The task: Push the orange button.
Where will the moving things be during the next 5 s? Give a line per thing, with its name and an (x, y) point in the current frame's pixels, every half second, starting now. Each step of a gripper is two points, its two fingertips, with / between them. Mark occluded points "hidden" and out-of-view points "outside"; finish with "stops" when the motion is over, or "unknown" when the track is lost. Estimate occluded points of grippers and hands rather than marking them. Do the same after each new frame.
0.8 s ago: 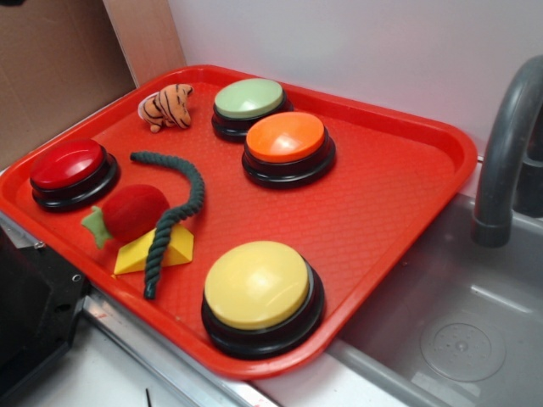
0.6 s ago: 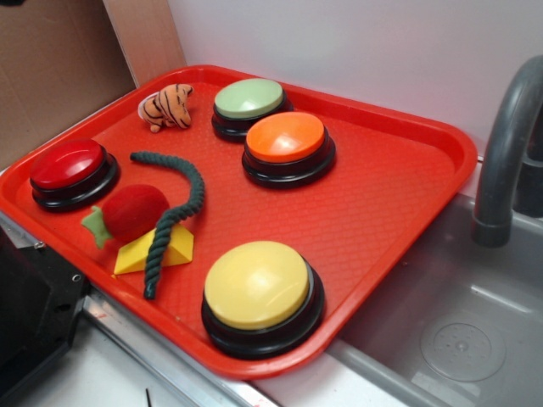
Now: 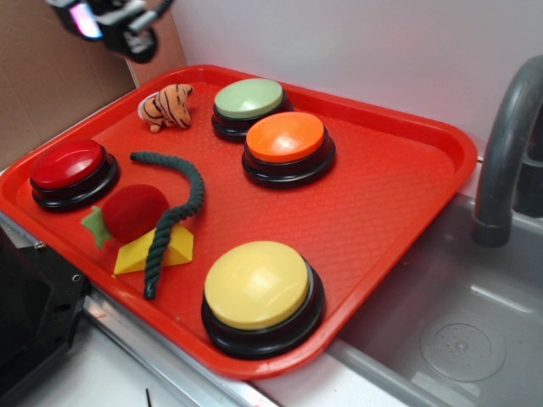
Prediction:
robot's right gripper: (117, 49)/(156, 65) (208, 76)/(254, 87) (223, 78)/(270, 90) (263, 89)/(318, 106) (248, 108)/(299, 130) (260, 128)/(310, 148) (261, 120)/(310, 142) (255, 104)/(304, 127) (253, 93)/(302, 115) (250, 91)/(299, 113) (247, 81)/(297, 102)

